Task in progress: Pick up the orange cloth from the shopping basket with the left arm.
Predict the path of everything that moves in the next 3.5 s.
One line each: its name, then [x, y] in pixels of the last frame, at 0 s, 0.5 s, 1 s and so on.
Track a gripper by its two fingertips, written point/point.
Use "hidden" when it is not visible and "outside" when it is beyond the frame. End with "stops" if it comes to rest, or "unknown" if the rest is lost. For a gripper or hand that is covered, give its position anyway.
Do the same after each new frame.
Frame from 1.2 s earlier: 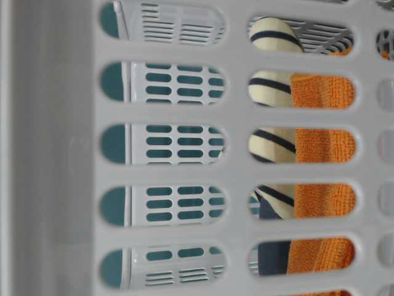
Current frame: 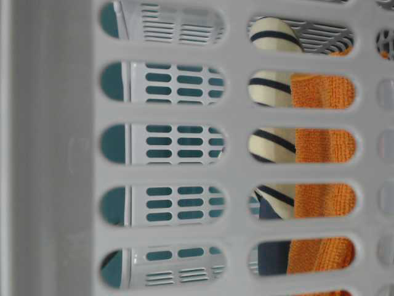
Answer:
orange cloth: [329, 178] [329, 178] [330, 178] [331, 179] [324, 186] [315, 195] hidden hidden
gripper: [119, 227]/[124, 242] [230, 185]/[233, 199] [317, 181]/[325, 191] [346, 184]/[353, 194] [335, 189]/[340, 198] [316, 191]/[321, 200] outside outside

